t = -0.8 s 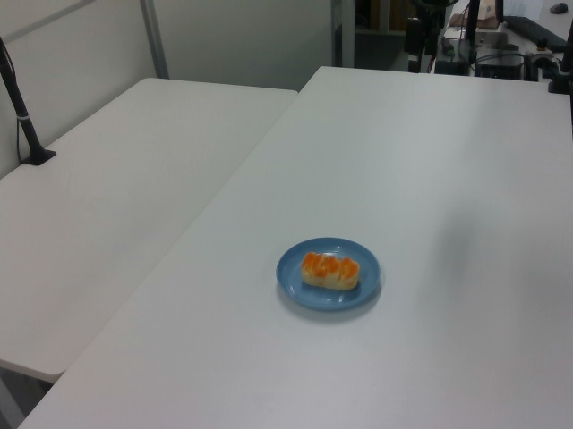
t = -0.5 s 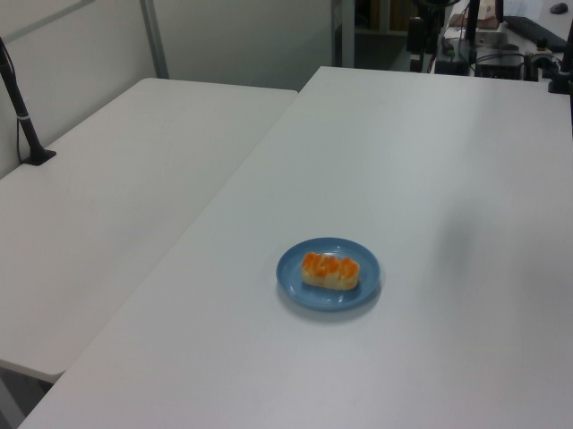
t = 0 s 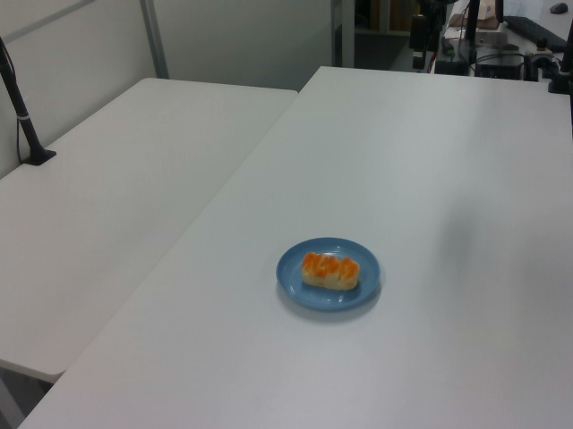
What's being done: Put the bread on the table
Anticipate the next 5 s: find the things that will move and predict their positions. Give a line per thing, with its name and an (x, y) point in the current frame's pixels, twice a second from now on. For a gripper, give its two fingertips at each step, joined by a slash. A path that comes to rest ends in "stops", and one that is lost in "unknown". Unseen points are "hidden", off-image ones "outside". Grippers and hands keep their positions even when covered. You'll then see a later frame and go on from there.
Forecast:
bread with orange topping: (330, 272) (330, 272) (330, 272) (330, 272) (330, 272) (330, 272) (330, 272) (326, 266) (319, 238) (334, 191) (356, 182)
gripper: (431, 54)/(418, 70) (429, 57)/(417, 73) (403, 91)/(390, 106) (369, 154)/(355, 173) (359, 218)/(346, 245) (349, 242)/(335, 270) (343, 254)/(329, 282) (337, 271)/(329, 288) (323, 242)/(316, 253) (340, 187)/(335, 197) (363, 178)/(358, 190)

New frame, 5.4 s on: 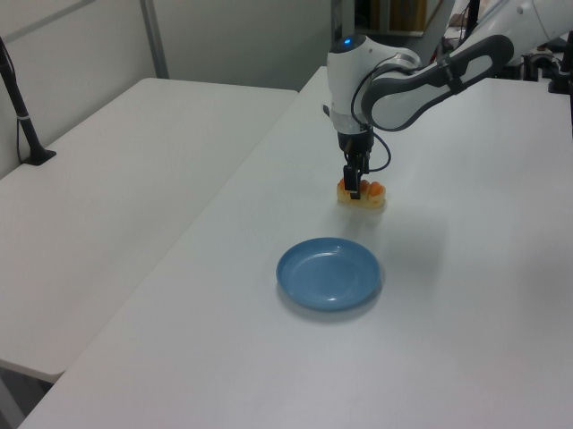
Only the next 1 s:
gripper: (366, 176)/(357, 199) (359, 147)/(348, 170) (408, 78)/(394, 99)

